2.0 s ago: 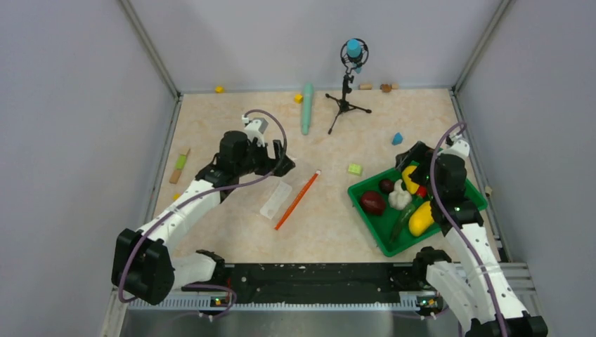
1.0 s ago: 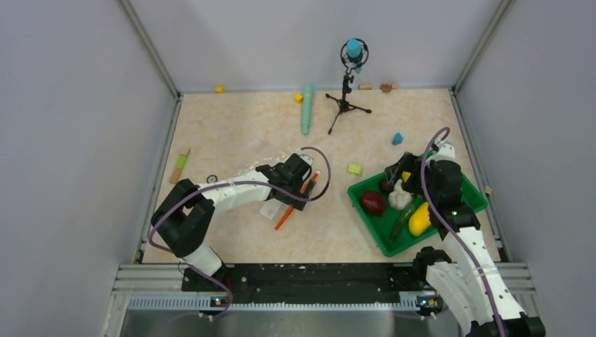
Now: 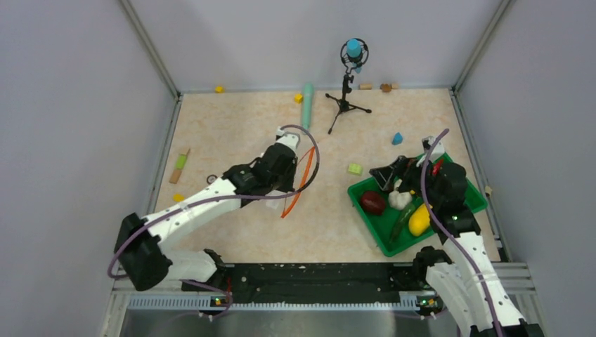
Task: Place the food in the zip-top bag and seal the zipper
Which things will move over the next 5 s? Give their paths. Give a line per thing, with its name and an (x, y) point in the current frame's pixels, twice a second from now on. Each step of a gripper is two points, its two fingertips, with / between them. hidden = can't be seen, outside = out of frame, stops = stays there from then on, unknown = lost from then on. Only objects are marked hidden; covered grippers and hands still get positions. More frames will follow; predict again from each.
clear zip-top bag with orange zipper: (277, 175) (277, 171) (275, 172) (271, 171) (271, 171) (280, 168) (285, 174) (289, 183) (288, 184) (283, 184) (274, 183)
robot's left gripper: (292, 181)/(292, 181) (292, 173)/(292, 173) (290, 173)/(290, 173) (286, 173)/(286, 173) (286, 173)/(286, 173) (246, 166)/(246, 166) (253, 170)/(253, 170) (259, 175)/(282, 176) (264, 176)/(264, 176) (259, 178)/(259, 178) (270, 176)/(270, 176)
robot's right gripper: (371, 169)/(391, 168) (324, 184)/(341, 176) (298, 169)/(314, 165) (294, 166)/(310, 162) (286, 155)/(300, 152) (312, 172)/(313, 172) (318, 175)/(319, 175) (314, 182)/(314, 182) (321, 179)/(321, 179) (315, 181)/(333, 173) (333, 176)/(354, 171)

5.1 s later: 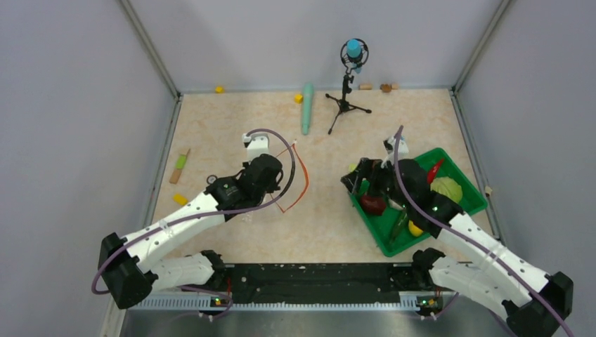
large dark red fruit: (372, 203) (372, 203) (372, 203) (373, 201) (366, 193) (337, 173) (303, 173) (294, 175) hidden (264, 198) (264, 198)
robot's left gripper: (271, 176)/(271, 176) (273, 181)/(273, 181) (277, 183)/(277, 183) stops
robot's right gripper: (343, 178)/(366, 177) (370, 192)/(395, 201) (368, 192)/(392, 204) (363, 193)/(386, 205) (373, 183)/(392, 194) (331, 167)/(348, 167) (284, 169)/(301, 163) (283, 170)/(304, 163) (283, 169)/(304, 161) (324, 169)/(351, 168) (373, 186)/(400, 194)

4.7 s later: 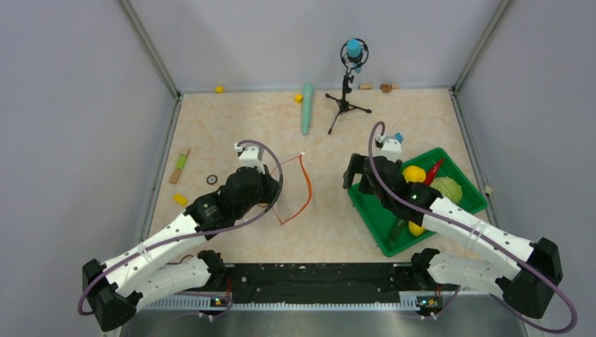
white garlic bulb: hidden hidden hidden hidden (366, 176) (333, 181) (307, 184) (294, 191) (285, 198) stops
robot's right gripper: (346, 174)/(373, 177) (381, 190)/(407, 199) (386, 194)/(404, 199) (399, 196)/(400, 196) (377, 181)/(378, 181) (330, 183)/(330, 182) (302, 191)/(303, 190) (296, 189)/(303, 186) (298, 187)/(313, 180) (328, 167)/(350, 165) (365, 168)/(391, 176)

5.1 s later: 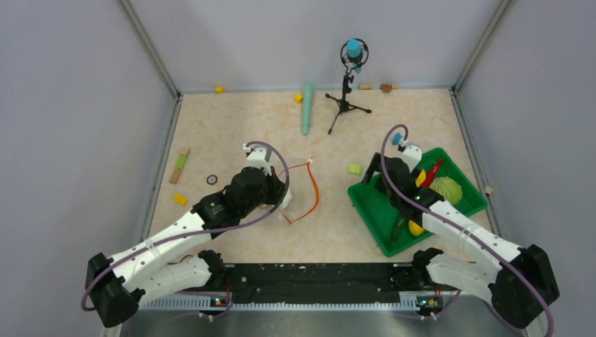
small dark purple fruit: (383, 185) (383, 185) (384, 187) (385, 187) hidden hidden hidden (384, 182) (353, 185) (306, 187) (286, 203)
robot's right gripper: (368, 171)/(394, 180) (372, 175)/(396, 184) (373, 175)/(395, 184) (380, 180)/(403, 189) (378, 193)/(398, 199) (380, 187)/(391, 190) (382, 181)/(393, 184) (376, 181)/(386, 182) (344, 190)/(351, 187) (298, 191)/(306, 187) (285, 192)/(300, 182)

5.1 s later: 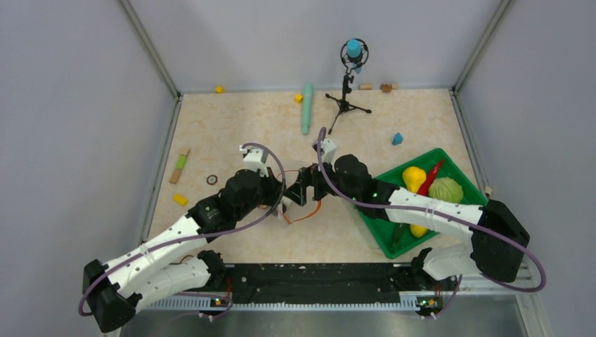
small dark purple fruit: (280, 208) (264, 217) stops
yellow pear-shaped fruit: (413, 178) (413, 178) (413, 178) (413, 178) (413, 181) (413, 181) (395, 178) (365, 174) (314, 187) (296, 181) (295, 191)
robot's right gripper: (284, 192)/(302, 181) (309, 179)/(333, 172) (388, 163)/(414, 175) (399, 171)/(427, 171) (397, 177)/(424, 169) (401, 179)/(424, 173) (405, 173)/(427, 171) (359, 166)/(375, 156) (299, 201)/(310, 185) (284, 179)/(301, 169) (279, 180)/(303, 169)

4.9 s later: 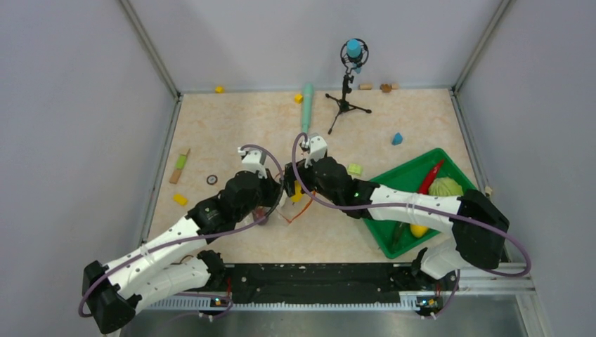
clear zip-top bag with orange zipper: (280, 195) (279, 194) (280, 194) (282, 194) (285, 188) (294, 185) stops
large dark red fruit: (262, 202) (260, 203) (260, 203) (261, 202) (278, 197) (297, 195) stops
white garlic bulb: (280, 200) (278, 198) (278, 197) (279, 197) (285, 187) (305, 187) stops
small dark purple fruit: (261, 218) (259, 218) (258, 217) (258, 216) hidden (303, 216) (309, 214) stops
yellow pear-shaped fruit: (296, 189) (292, 201) (292, 201) (292, 201) (290, 199) (297, 206) stops
robot's right gripper: (280, 179)/(302, 168) (280, 182)/(304, 169) (295, 184)/(320, 173) (312, 195)/(321, 193) (302, 185)/(302, 185) (314, 173)/(314, 173) (318, 178)/(336, 172) (337, 176)/(362, 170) (383, 177)/(410, 186) (388, 194)/(413, 202) (391, 202)/(410, 209)

